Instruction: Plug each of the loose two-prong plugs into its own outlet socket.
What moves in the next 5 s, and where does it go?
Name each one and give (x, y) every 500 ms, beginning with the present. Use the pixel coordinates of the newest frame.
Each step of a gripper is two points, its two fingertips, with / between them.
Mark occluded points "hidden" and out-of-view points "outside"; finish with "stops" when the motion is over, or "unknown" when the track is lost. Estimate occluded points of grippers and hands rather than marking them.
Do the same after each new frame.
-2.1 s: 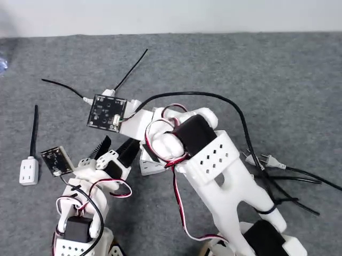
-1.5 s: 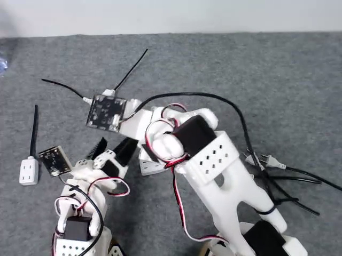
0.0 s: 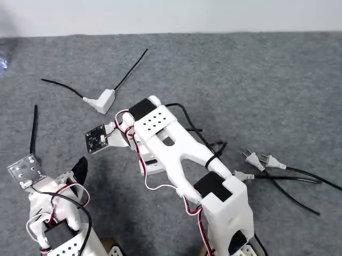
left gripper: (81, 162)/(84, 157) (81, 162)/(84, 157) (81, 162)/(84, 157) (81, 162)/(84, 157) (83, 161)/(87, 156) (87, 161)/(90, 156) (87, 161)/(90, 156) (90, 164)/(93, 159) (92, 166)/(95, 163) (89, 164)/(92, 160) (86, 162)/(89, 157)
right gripper: (150, 163)/(150, 154) (148, 164)/(148, 155) (147, 166)/(147, 157) (149, 161)/(149, 152) (154, 154)/(155, 144) (164, 146)/(167, 134) (192, 137)/(199, 123) (223, 145)/(229, 136) (248, 155)/(251, 151) (244, 156)/(248, 151) (241, 157)/(244, 152)

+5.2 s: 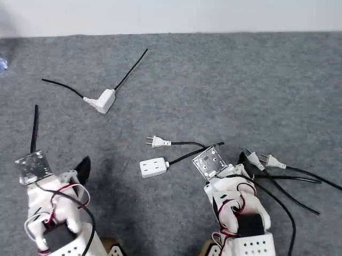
white outlet socket with black cord: (153, 167) (153, 167) (153, 167) (153, 167) (153, 167) (153, 167) (162, 170) (166, 171) (160, 169) stops
white two-prong plug with black cord: (159, 142) (159, 142) (159, 142) (159, 142) (159, 142) (159, 142) hidden hidden (155, 153) stops
left gripper: (85, 161)/(88, 156) (83, 144)/(91, 137) (94, 123)/(111, 126) (135, 148)/(136, 166) (152, 158)/(151, 183) (153, 159)/(153, 179) (161, 161)/(160, 180) (165, 162)/(164, 181) (159, 160)/(158, 182) (144, 143)/(150, 160) (111, 135)/(127, 144)
right gripper: (239, 157)/(243, 152) (239, 157)/(242, 152) (238, 157)/(242, 152) (235, 157)/(238, 152) (234, 157)/(237, 151) (234, 157)/(237, 151) (234, 157)/(237, 151) (235, 157)/(237, 151) (235, 157)/(238, 151) (235, 157)/(238, 151) (226, 154)/(231, 146)

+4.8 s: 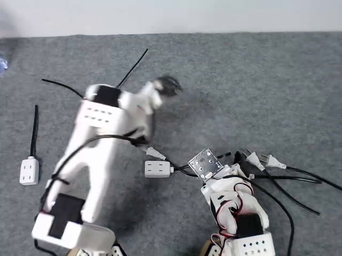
white two-prong plug with black cord: (155, 153) (155, 153) (155, 153) hidden hidden hidden (160, 141) hidden hidden hidden hidden
left gripper: (134, 131)/(145, 144) (77, 141)/(100, 145) (53, 152)/(74, 146) (52, 154)/(74, 146) (54, 154)/(76, 146) (56, 154)/(77, 146) (57, 154)/(78, 146) (57, 154)/(78, 146) (57, 154)/(78, 146) (73, 149)/(94, 144) (103, 137)/(124, 133)
right gripper: (235, 157)/(238, 151) (213, 151)/(221, 137) (165, 146)/(179, 121) (152, 156)/(163, 138) (153, 158)/(160, 148) (157, 151)/(162, 142) (158, 149)/(163, 141) (156, 153)/(159, 145) (156, 151)/(158, 142) (158, 148)/(161, 139) (166, 143)/(171, 134)

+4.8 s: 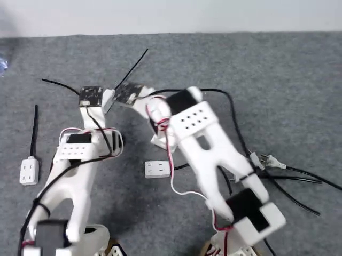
white two-prong plug with black cord: hidden hidden (177, 130) hidden hidden hidden hidden hidden hidden (173, 151) (170, 152)
left gripper: (96, 142)/(118, 142) (113, 131)/(133, 120) (134, 136)/(155, 119) (139, 135)/(165, 123) (141, 132)/(170, 126) (135, 128)/(164, 128) (132, 129)/(163, 123) (132, 129)/(164, 121) (132, 129)/(165, 120) (130, 129)/(163, 118) (117, 135)/(145, 122)
right gripper: (162, 143)/(166, 135) (172, 141)/(177, 133) (175, 136)/(182, 128) (176, 139)/(182, 131) (175, 144)/(182, 136) (172, 157)/(178, 149) (174, 154)/(180, 145) (173, 153)/(180, 144) (173, 152)/(180, 144) (172, 152)/(179, 144) (166, 152)/(172, 144)

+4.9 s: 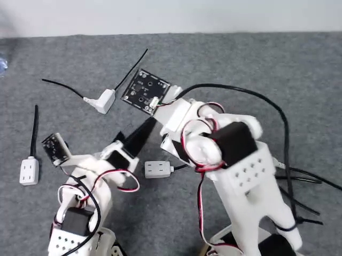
white two-prong plug with black cord: (170, 152) hidden (152, 154) (153, 158) (152, 158) (150, 160) (148, 166) stops
left gripper: (121, 132)/(154, 118) (100, 148)/(110, 137) (77, 156)/(80, 150) (78, 156)/(82, 150) (79, 156)/(82, 150) (79, 156)/(82, 150) (79, 156)/(82, 150) (79, 156)/(82, 150) (81, 151)/(85, 145) (94, 153)/(100, 151) (142, 177)/(153, 197)
right gripper: (169, 153)/(176, 145) (151, 148)/(154, 140) (152, 159)/(152, 150) (153, 163)/(153, 154) (153, 163)/(153, 154) (151, 165)/(151, 156) (148, 170)/(148, 161) (148, 168)/(148, 153) (196, 148)/(205, 137) (242, 136)/(261, 130) (237, 165)/(255, 160)

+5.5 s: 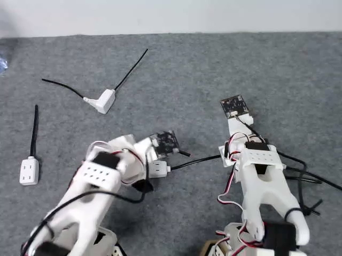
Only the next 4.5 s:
white outlet socket with black cord: (156, 169) hidden hidden hidden hidden (123, 103) stops
white two-prong plug with black cord: (146, 166) hidden hidden hidden hidden (136, 111) stops
left gripper: (148, 164)/(151, 190) (152, 161)/(155, 180) (149, 151)/(152, 166) (120, 111)/(130, 122) (100, 93)/(118, 100) (84, 91)/(109, 96) (25, 144)/(52, 146) (13, 173)/(41, 175) (17, 173)/(41, 175) (20, 172)/(44, 174)
right gripper: (231, 166)/(248, 161) (231, 166)/(248, 161) (231, 166)/(248, 161) (231, 166)/(248, 161) (228, 166)/(245, 159) stops

